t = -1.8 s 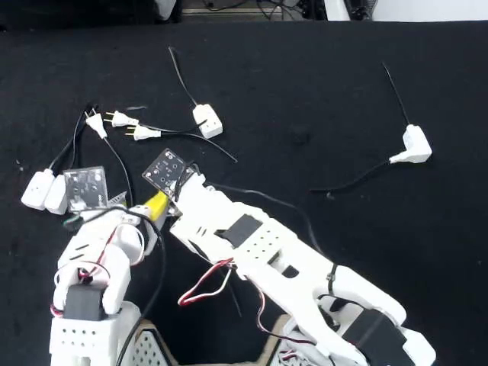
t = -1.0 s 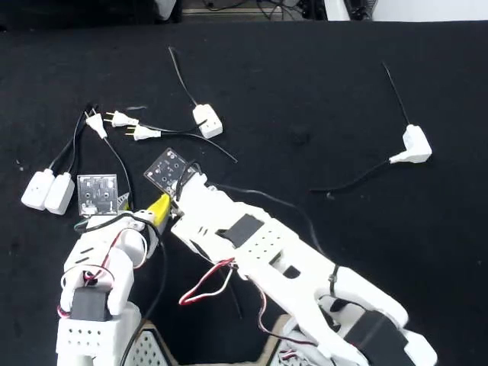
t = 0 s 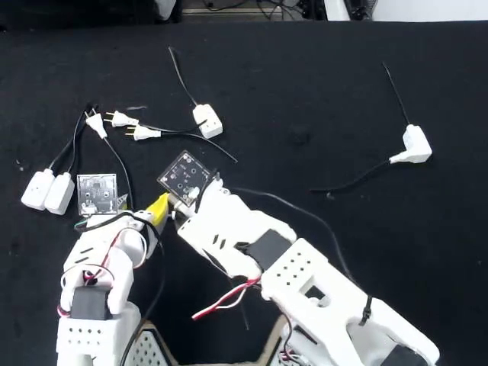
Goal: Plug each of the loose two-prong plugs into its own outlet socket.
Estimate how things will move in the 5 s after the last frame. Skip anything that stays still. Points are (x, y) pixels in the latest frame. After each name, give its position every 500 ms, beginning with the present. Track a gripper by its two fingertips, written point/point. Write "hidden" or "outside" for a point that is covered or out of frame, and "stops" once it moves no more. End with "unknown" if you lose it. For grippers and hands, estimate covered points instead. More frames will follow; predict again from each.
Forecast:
left gripper: (128, 194)/(168, 193) (130, 197)/(168, 198) (131, 195)/(166, 201) (131, 195)/(166, 199) (131, 194)/(166, 199) (131, 194)/(167, 199) (133, 196)/(169, 200) (125, 197)/(162, 195) (122, 197)/(161, 193) (126, 199)/(165, 195) (120, 202)/(159, 198)
right gripper: (179, 217)/(188, 206) (180, 220)/(190, 209) (176, 223)/(185, 213) (176, 223)/(185, 212) (176, 223)/(185, 212) (176, 221)/(185, 211) (177, 222)/(187, 211) (189, 220)/(198, 209) (189, 219)/(199, 208) (188, 216)/(198, 206) (213, 210)/(225, 202)

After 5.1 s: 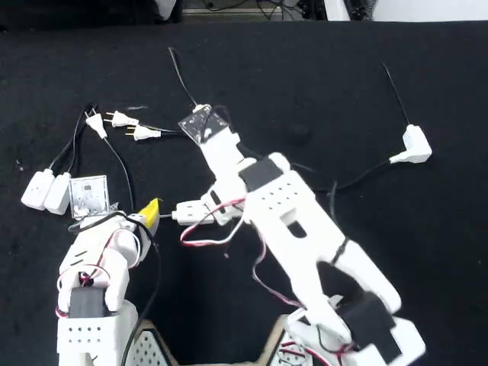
white outlet socket with black cord: (194, 213) (194, 213) (195, 213) (202, 219) (226, 250) (227, 249) (227, 249) (227, 244) (224, 231) (224, 223) (224, 223)
left gripper: (119, 203)/(158, 198) (133, 203)/(160, 200) (153, 201)/(166, 202) (175, 203)/(182, 211) (201, 228)/(207, 239) (168, 223)/(175, 233) (156, 220)/(164, 231) (156, 224)/(164, 235) (160, 233)/(167, 244) (167, 239)/(173, 252) (178, 232)/(184, 244)
right gripper: (218, 209)/(230, 201) (221, 210)/(233, 203) (232, 209)/(244, 202) (262, 207)/(275, 202) (307, 210)/(321, 208) (260, 258)/(271, 248) (234, 259)/(244, 249) (232, 249)/(243, 239) (229, 232)/(240, 223) (228, 222)/(239, 214) (236, 221)/(247, 213)

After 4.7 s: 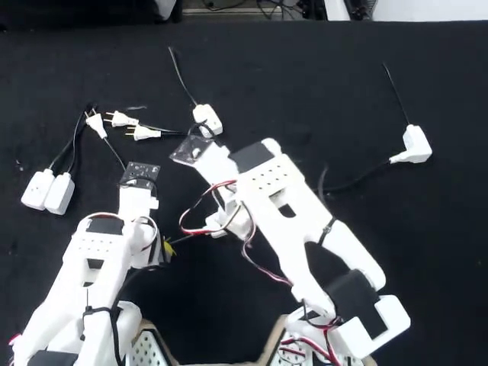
white outlet socket with black cord: (224, 223) (224, 223) (225, 223) (231, 223) (232, 221) (233, 220) (233, 219) (238, 214) stops
white two-prong plug with black cord: hidden hidden hidden hidden hidden (254, 201) (242, 206) (251, 204) (261, 198) (261, 199) (258, 200)
left gripper: (168, 239)/(174, 252) (185, 228)/(190, 238) (200, 220)/(205, 229) (210, 230)/(214, 240) (209, 233)/(213, 245) (209, 233)/(213, 245) (213, 224)/(218, 233) (217, 213)/(221, 223) (213, 218)/(218, 226) stops
right gripper: (233, 223)/(244, 215) (238, 220)/(250, 212) (243, 217)/(255, 209) (249, 216)/(261, 208) (250, 209)/(262, 202) (249, 206)/(261, 199) (237, 210)/(249, 203) (246, 208)/(258, 201) (255, 203)/(267, 196) stops

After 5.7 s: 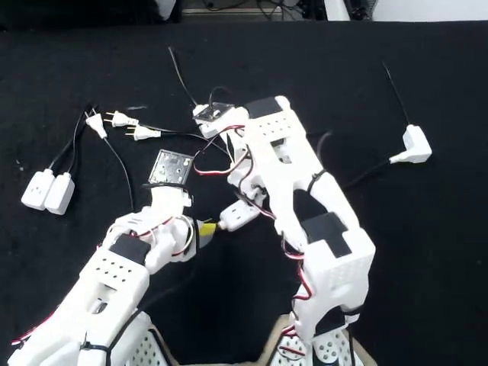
white outlet socket with black cord: (239, 214) (237, 215) (233, 216) (225, 216) (225, 217) (225, 218) (226, 218) (227, 217) (225, 218) (221, 219) (215, 220)
white two-prong plug with black cord: (258, 200) (255, 200) (250, 201) (240, 202) (241, 202) (241, 203) (244, 199) (245, 202) (240, 202) (234, 204) (228, 206)
left gripper: (212, 220)/(217, 226) (212, 220)/(217, 226) (212, 220)/(217, 226) (210, 220)/(216, 226) (210, 220)/(216, 226) (210, 220)/(216, 226) (210, 220)/(216, 226) (210, 220)/(216, 226) (210, 220)/(216, 226) (201, 216)/(207, 223) (185, 210)/(193, 218)
right gripper: (252, 204)/(265, 197) (249, 205)/(262, 198) (245, 205)/(257, 198) (235, 207)/(247, 199) (236, 207)/(248, 199) (236, 207)/(248, 200) (238, 204)/(250, 196) (239, 207)/(252, 199) (235, 207)/(247, 199) (229, 208)/(241, 200) (222, 211)/(234, 203)

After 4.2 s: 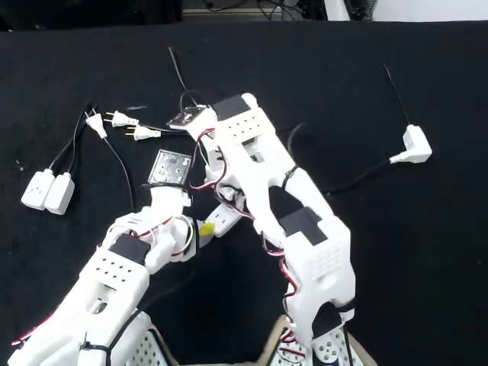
white outlet socket with black cord: (224, 218) (218, 219) (213, 220) (208, 216) (206, 213) (206, 212) (204, 211) (204, 211) (204, 211) (200, 214) (198, 215)
white two-prong plug with black cord: (238, 202) (231, 205) (225, 207) (218, 206) (213, 204) (211, 203) (209, 202) (209, 202) (209, 202) (204, 205) (202, 205)
left gripper: (210, 220)/(216, 226) (194, 214)/(201, 221) (178, 207)/(187, 216) (172, 204)/(181, 213) stops
right gripper: (233, 207)/(245, 199) (226, 209)/(238, 201) (220, 212)/(231, 204) (212, 211)/(225, 201) (204, 205)/(221, 195) (203, 187)/(222, 176) (213, 167)/(232, 155) (206, 212)/(223, 197) (202, 217)/(220, 201) (200, 217)/(217, 201) (197, 217)/(214, 200)

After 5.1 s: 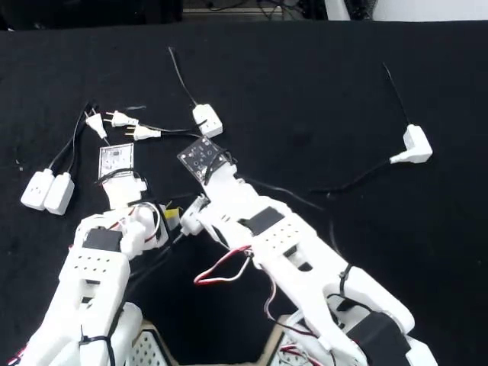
left gripper: (172, 203)/(181, 211) (172, 203)/(181, 211) (172, 203)/(181, 211) (172, 203)/(181, 211) (172, 203)/(181, 211) (172, 203)/(181, 211) (168, 201)/(177, 210) (147, 194)/(156, 202) (108, 199)/(118, 205) (69, 215)/(79, 220) (77, 235)/(88, 242)
right gripper: (197, 217)/(213, 200) (196, 216)/(213, 199) (196, 215)/(212, 198) (196, 215)/(212, 198) (196, 215)/(212, 198) (196, 215)/(212, 199) (197, 216)/(213, 199) (197, 215)/(213, 198) (203, 222)/(214, 203) (211, 239)/(215, 217) (213, 270)/(211, 249)

